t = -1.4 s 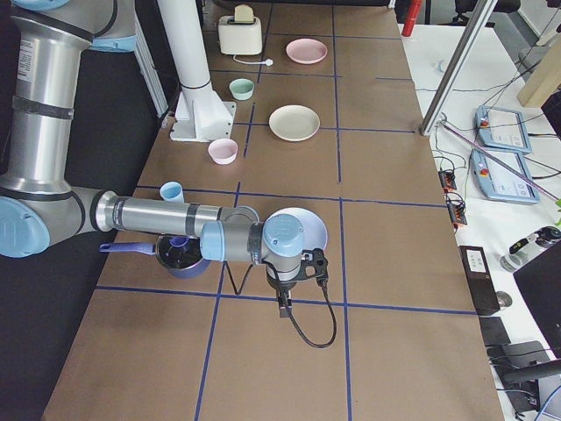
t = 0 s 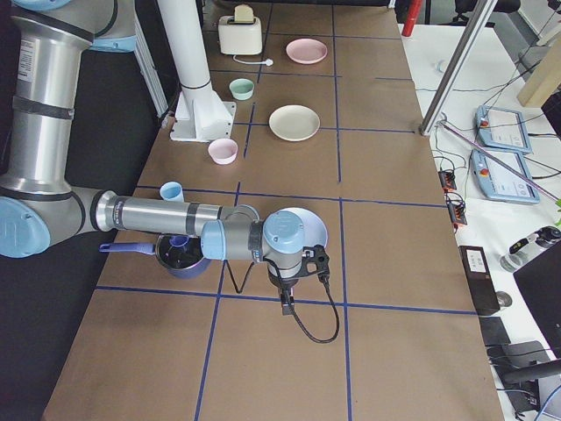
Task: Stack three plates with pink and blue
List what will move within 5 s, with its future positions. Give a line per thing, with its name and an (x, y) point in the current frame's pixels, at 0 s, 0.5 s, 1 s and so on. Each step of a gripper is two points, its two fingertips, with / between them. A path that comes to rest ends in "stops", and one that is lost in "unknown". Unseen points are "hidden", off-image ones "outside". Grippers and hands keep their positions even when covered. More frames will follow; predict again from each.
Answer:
pink plate: (307, 51) (307, 51) (307, 51) (308, 52) (315, 56) (309, 74) (296, 101) (289, 118) (291, 120) stops
robot's left gripper: (314, 3)/(310, 10) (310, 34)/(309, 40) (305, 44)/(305, 49) (304, 49)/(304, 49) (307, 49)/(307, 49) (310, 65)/(310, 65) (292, 98)/(292, 98) (286, 107)/(286, 107) (295, 97)/(296, 102) (314, 57)/(312, 64) (312, 17)/(308, 24)
robot's right gripper: (282, 277)/(286, 308) (282, 277)/(286, 308) (281, 278)/(286, 308) (281, 278)/(285, 309) (281, 278)/(285, 309) (281, 277)/(286, 308) (281, 277)/(285, 308) (281, 276)/(285, 307) (283, 274)/(288, 305) (289, 268)/(295, 299) (296, 259)/(300, 289)

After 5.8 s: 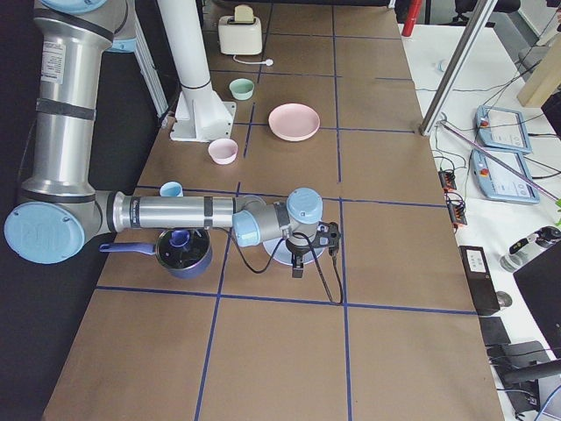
blue plate: (295, 236) (295, 236) (295, 236) (295, 236) (303, 206) (311, 169) (315, 127) (306, 125) (298, 122) (294, 120) (294, 120)
robot's right gripper: (297, 246)/(296, 273) (296, 253)/(294, 278) (292, 259)/(291, 272) (291, 259)/(290, 270) (293, 248)/(293, 250) (310, 187)/(310, 189) (305, 143)/(305, 144) (293, 132)/(293, 133) (290, 131)/(289, 136) (306, 129)/(302, 147) (335, 167)/(338, 187)

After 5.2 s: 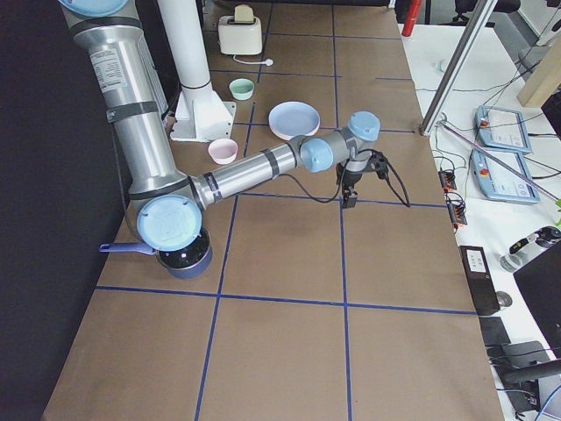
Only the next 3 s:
robot's right gripper: (337, 199)/(344, 222) (302, 263)/(309, 292) (283, 279)/(287, 310) stops

